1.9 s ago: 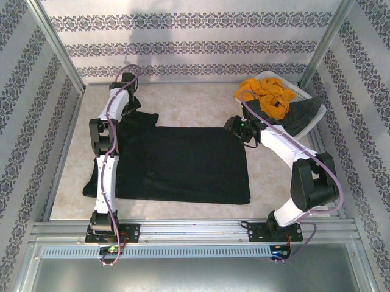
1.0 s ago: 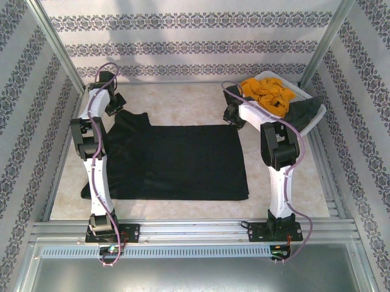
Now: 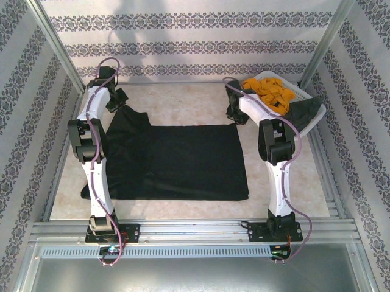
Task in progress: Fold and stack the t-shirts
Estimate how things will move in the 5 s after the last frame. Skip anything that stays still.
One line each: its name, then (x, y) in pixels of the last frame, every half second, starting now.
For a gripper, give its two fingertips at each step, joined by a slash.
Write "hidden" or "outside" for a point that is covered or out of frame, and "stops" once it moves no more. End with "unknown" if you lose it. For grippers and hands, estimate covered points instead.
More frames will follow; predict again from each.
black t-shirt: (167, 160) (167, 160) (167, 160) (167, 160) (167, 160) (167, 161) (168, 172) stops
robot's left gripper: (123, 104)/(123, 104) (123, 108)/(123, 108) (123, 110)/(123, 110) (120, 109)/(120, 108) (120, 112)/(120, 112) (112, 121)/(112, 121) (101, 146)/(101, 146) (99, 164)/(100, 164) (99, 173)/(100, 172) (97, 174)/(101, 168) (110, 159)/(114, 155)
robot's right gripper: (243, 117)/(249, 118) (244, 110)/(252, 111) (235, 117)/(245, 118) (236, 122)/(244, 124) (241, 124)/(241, 124) (243, 122)/(244, 122) (246, 141)/(246, 141) (247, 153)/(247, 153) (247, 161)/(249, 161) (247, 156)/(251, 157) (245, 154)/(248, 154)

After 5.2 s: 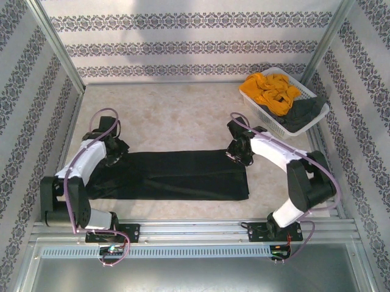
black t-shirt: (168, 175) (169, 163) (171, 151) (171, 148) (171, 148) (171, 148) (171, 148) (171, 148) (169, 149) stops
robot's left gripper: (121, 156)/(125, 153) (142, 159)/(145, 156) (146, 136)/(150, 132) (116, 136)/(123, 128) (127, 141)/(136, 133) (135, 141)/(140, 138) (139, 145)/(139, 145) (150, 157)/(150, 157) (135, 159)/(142, 152) (117, 180)/(123, 172) (120, 173)/(120, 173)
robot's right gripper: (241, 157)/(243, 158) (238, 156)/(242, 157) (237, 134)/(241, 135) (228, 125)/(237, 126) (213, 138)/(222, 138) (213, 137)/(222, 137) (213, 135)/(221, 135) (211, 135)/(220, 136) (208, 137)/(216, 137) (191, 139)/(199, 138) (193, 137)/(201, 137)

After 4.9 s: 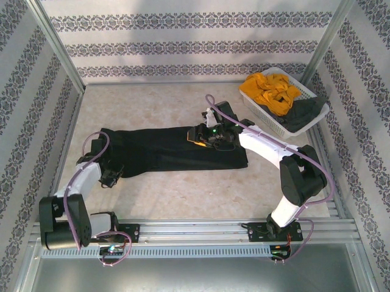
robot's left gripper: (120, 175)/(120, 174) (125, 178)/(125, 177) (122, 186)/(128, 177) (107, 160)/(113, 152) (109, 158)/(115, 152) (114, 162)/(117, 157) (117, 161)/(117, 161) (109, 147)/(109, 147) (106, 138)/(107, 138) (97, 139)/(104, 134) (124, 163)/(128, 157)
robot's right gripper: (193, 137)/(201, 137) (195, 136)/(202, 136) (195, 139)/(203, 139) (190, 133)/(198, 134) (189, 132)/(197, 132) (188, 131)/(196, 132) (188, 132)/(196, 133) (189, 133)/(196, 134) (191, 132)/(199, 134) (212, 131)/(219, 132) (228, 129)/(232, 129)

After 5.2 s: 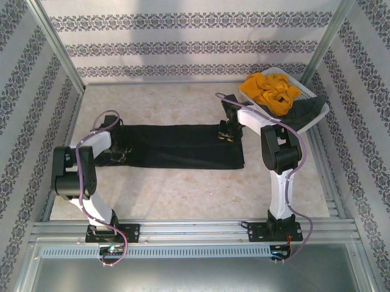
black t-shirt: (169, 146) (192, 144) (194, 144) (194, 145) (194, 145) (193, 144) (191, 140) (190, 136) (189, 130) (188, 126) (188, 126)
robot's left gripper: (126, 157)/(130, 151) (148, 120)/(152, 115) (178, 103)/(183, 98) (164, 118)/(172, 110) (168, 185)/(178, 178) (180, 204)/(188, 199) (179, 209)/(179, 209) (180, 192)/(181, 192) (171, 151)/(171, 151) (173, 135)/(176, 132) (159, 149)/(165, 140)
robot's right gripper: (230, 137)/(235, 137) (233, 170)/(239, 170) (206, 177)/(213, 179) (229, 164)/(240, 166) (230, 185)/(238, 185) (231, 190)/(231, 190) (227, 195)/(227, 195) (226, 184)/(226, 184) (220, 143)/(220, 143) (217, 128)/(219, 129) (223, 134)/(235, 136)

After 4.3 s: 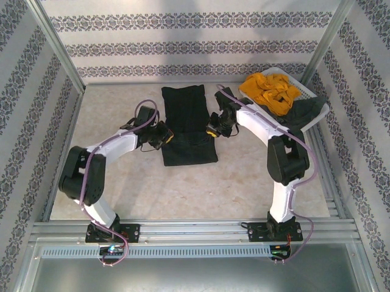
black t-shirt: (188, 127) (188, 126) (188, 125) (188, 122) (186, 109) (187, 122) (187, 146) (188, 137) (188, 133) (188, 132) (188, 129)
robot's left gripper: (173, 136)/(173, 136) (164, 137)/(171, 128) (166, 166)/(172, 156) (172, 160)/(173, 158) (172, 117)/(172, 117) (171, 150)/(171, 150) (166, 184)/(166, 183) (164, 135)/(164, 135) (166, 116)/(170, 106) (187, 160)/(193, 148) (198, 148)/(198, 146)
robot's right gripper: (217, 132)/(218, 132) (218, 121)/(229, 124) (220, 154)/(231, 156) (216, 154)/(219, 155) (217, 111)/(217, 111) (217, 148)/(218, 148) (219, 174)/(219, 174) (218, 133)/(218, 133) (216, 107)/(226, 112) (223, 137)/(235, 141) (227, 138)/(239, 142)

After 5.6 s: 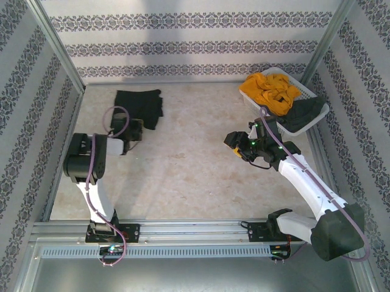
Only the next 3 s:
black t-shirt: (137, 109) (106, 100) stops
robot's left gripper: (143, 122)/(143, 122) (112, 112)/(112, 112) (104, 124)/(110, 108) (107, 134)/(127, 122) (107, 150)/(129, 147) (104, 145)/(126, 140) (111, 134)/(132, 132)
robot's right gripper: (230, 142)/(241, 146) (223, 136)/(233, 139) (216, 124)/(231, 129) (253, 116)/(276, 121) (265, 147)/(288, 145) (265, 135)/(287, 134) (262, 135)/(283, 133)

